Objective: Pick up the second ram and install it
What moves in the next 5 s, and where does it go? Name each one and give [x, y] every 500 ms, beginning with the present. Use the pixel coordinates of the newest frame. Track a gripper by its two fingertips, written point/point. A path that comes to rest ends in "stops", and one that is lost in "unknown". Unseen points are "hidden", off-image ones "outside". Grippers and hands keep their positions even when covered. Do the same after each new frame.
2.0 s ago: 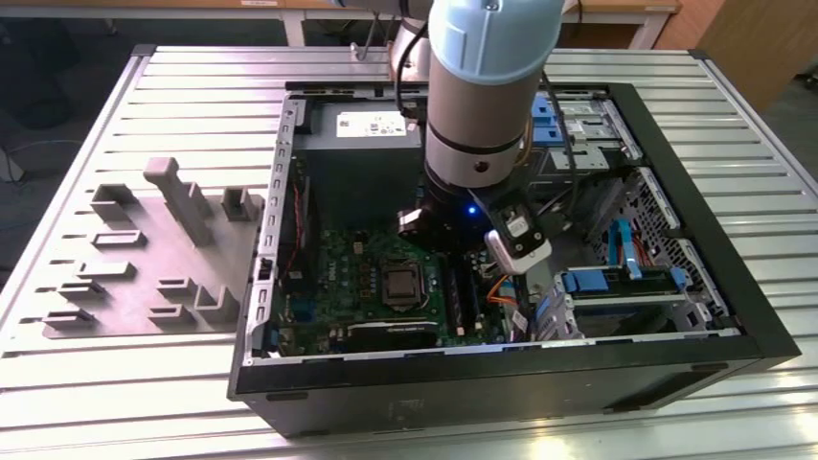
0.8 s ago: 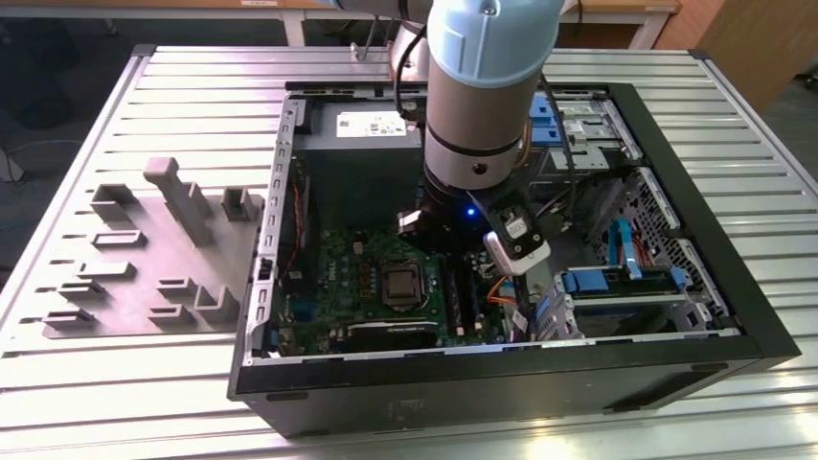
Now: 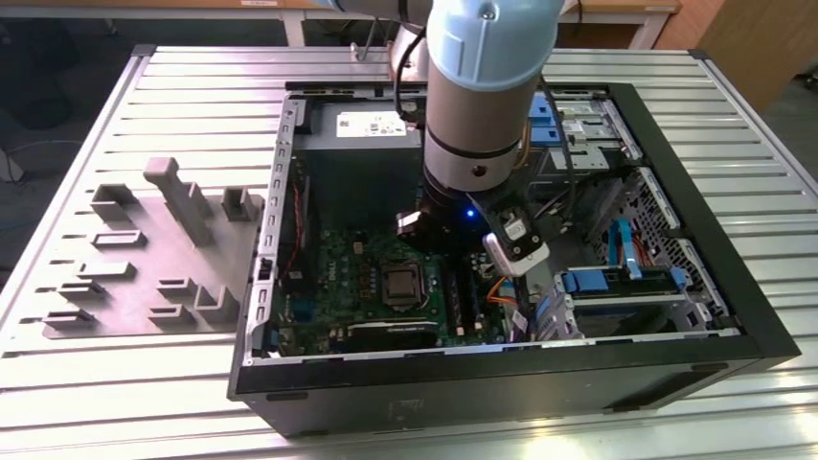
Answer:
gripper: [452, 278]/[450, 278] [455, 278]/[448, 279] [456, 273]/[449, 274] [457, 271]/[449, 271] [456, 271]/[450, 271] [453, 270]/[453, 270] [454, 269]/[453, 269] [454, 268]/[453, 268] [453, 267]/[453, 267] [453, 262]/[452, 262] [452, 257]/[451, 257]

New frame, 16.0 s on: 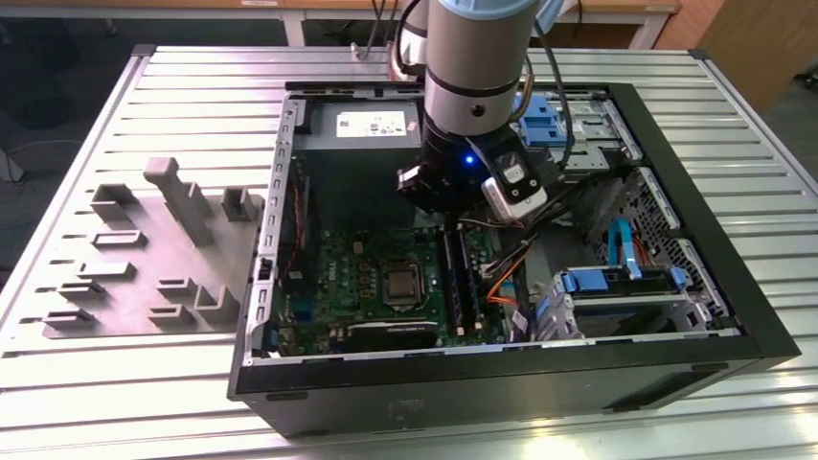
gripper: [451, 240]/[450, 240] [451, 239]/[450, 239] [451, 239]/[450, 239] [451, 241]/[451, 241] [452, 245]/[451, 245] [452, 247]/[452, 247] [452, 248]/[452, 248] [453, 254]/[453, 254] [454, 260]/[454, 260] [455, 268]/[455, 268] [457, 276]/[456, 276]

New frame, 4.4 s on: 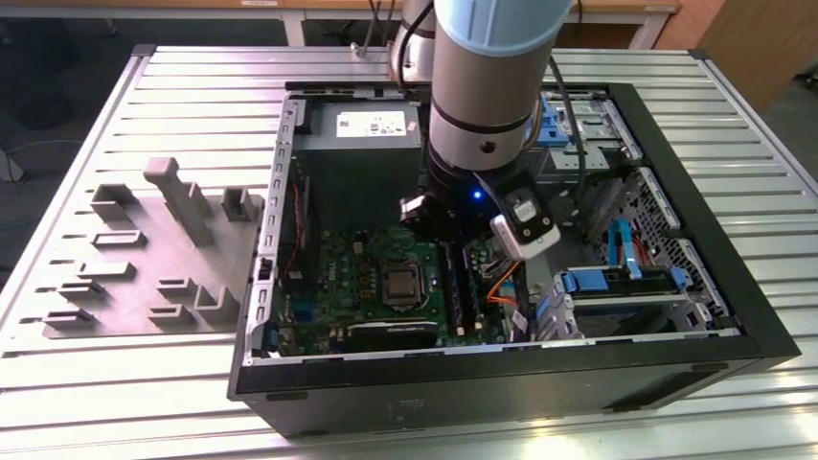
gripper: [455, 266]/[455, 266] [456, 274]/[456, 274] [458, 284]/[458, 284] [460, 295]/[459, 295] [461, 302]/[460, 302] [461, 307]/[461, 307] [461, 312]/[461, 312] stops

